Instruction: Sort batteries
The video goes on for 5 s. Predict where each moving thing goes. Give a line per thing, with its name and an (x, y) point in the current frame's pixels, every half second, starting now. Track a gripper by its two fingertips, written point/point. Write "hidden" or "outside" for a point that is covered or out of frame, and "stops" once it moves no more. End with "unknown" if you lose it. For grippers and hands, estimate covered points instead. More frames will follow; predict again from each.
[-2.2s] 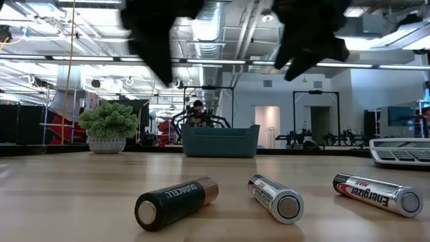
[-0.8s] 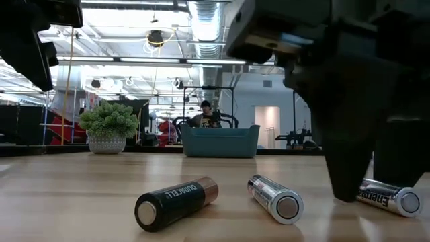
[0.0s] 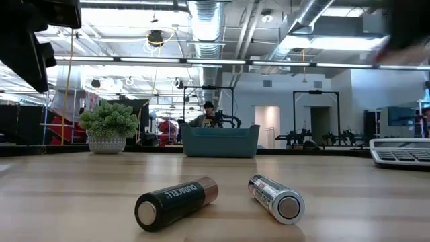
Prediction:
robot's right gripper: (401, 57)/(405, 59) outside outside outside outside outside outside outside outside outside outside

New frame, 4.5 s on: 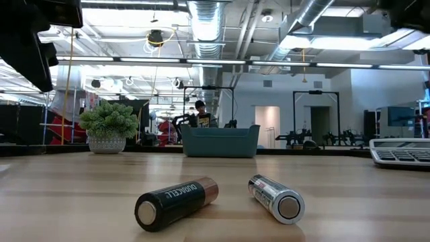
silver Energizer battery: hidden hidden hidden hidden hidden (299, 54) (246, 76) (222, 125) hidden hidden hidden
robot's left gripper: (48, 90)/(41, 81) (48, 90)/(41, 81) (47, 90)/(40, 82) (46, 90)/(39, 82) (46, 90)/(38, 82) (75, 96)/(70, 89) (106, 92)/(104, 87) (117, 95)/(118, 91) (118, 97)/(121, 93) (117, 98)/(119, 95) (110, 100)/(110, 98)
robot's right gripper: outside outside outside outside outside (339, 44)/(341, 44) (242, 75)/(243, 75) (220, 118)/(221, 119) (220, 145)/(222, 145) (220, 142)/(225, 143) (222, 88)/(227, 92)

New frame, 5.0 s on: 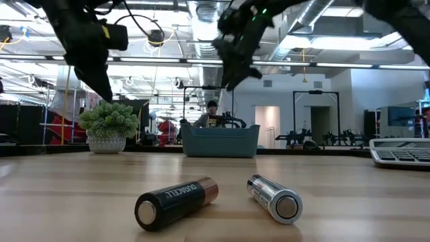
robot's left gripper: (110, 100)/(110, 98) (90, 85)/(83, 79) (46, 76)/(30, 67) outside outside outside outside outside outside outside outside
robot's right gripper: (222, 88)/(227, 92) (248, 69)/(254, 76) (303, 41)/(311, 54) (337, 43)/(346, 60) (385, 25)/(388, 48) (425, 8)/(421, 36) outside/(426, 20) (425, 3)/(420, 23) (414, 13)/(412, 30) (417, 10)/(414, 28) (417, 10)/(414, 27)

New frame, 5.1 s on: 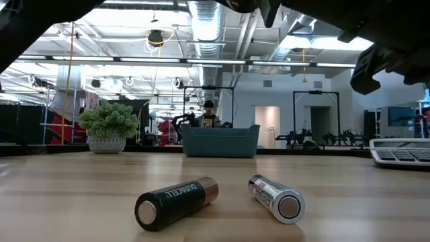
black and copper Duracell battery: (177, 204) (177, 204) (177, 204) (177, 204) (176, 191) (175, 127) (174, 64) (169, 24) (176, 81) (196, 122) hidden
robot's left gripper: outside outside outside (191, 106)/(213, 94) (179, 172)/(201, 166) (139, 228)/(157, 229) (158, 139)/(164, 136) (179, 24)/(181, 21) (179, 83)/(180, 82) (200, 124)/(201, 124) (202, 148)/(203, 147)
robot's right gripper: (417, 9)/(414, 27) outside/(414, 19) outside/(412, 9) outside/(411, 8) outside/(412, 7) outside/(411, 7) outside/(411, 7) (406, 5)/(403, 25) (356, 3)/(359, 26) (266, 5)/(274, 27) (252, 16)/(260, 35)

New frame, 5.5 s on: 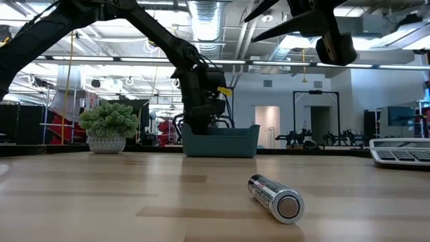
silver Energizer battery: (276, 199) (276, 199) (276, 199) (276, 199) (276, 199) (278, 196) (285, 182) (293, 167) (298, 159) hidden hidden
robot's left gripper: (202, 148)/(203, 148) (202, 136)/(204, 135) (185, 96)/(188, 93) (118, 92)/(120, 86) (74, 105)/(75, 98) (53, 105)/(48, 97) (46, 105)/(39, 97) (35, 106)/(28, 98) (39, 106)/(33, 99) (48, 107)/(43, 100) (51, 107)/(47, 100)
robot's right gripper: (249, 20)/(258, 39) (250, 23)/(259, 42) (251, 38)/(260, 55) (242, 26)/(253, 52) (238, 45)/(261, 66) (245, 89)/(309, 110) (236, 197)/(303, 202) (289, 219)/(294, 219) (319, 93)/(323, 93) outside outside

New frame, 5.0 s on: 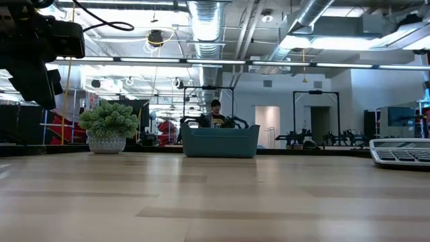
robot's left gripper: (51, 107)/(47, 100) (60, 103)/(57, 96) (68, 103)/(65, 96) (68, 103)/(66, 96) (69, 103)/(65, 97) (90, 99)/(86, 97) (113, 88)/(109, 86) (107, 55)/(102, 51) (106, 65)/(101, 61) (108, 66)/(103, 64) (108, 66)/(103, 64)
robot's right gripper: outside outside outside outside outside outside outside outside (359, 11)/(357, 19) (292, 42)/(290, 49) (305, 40)/(302, 48)

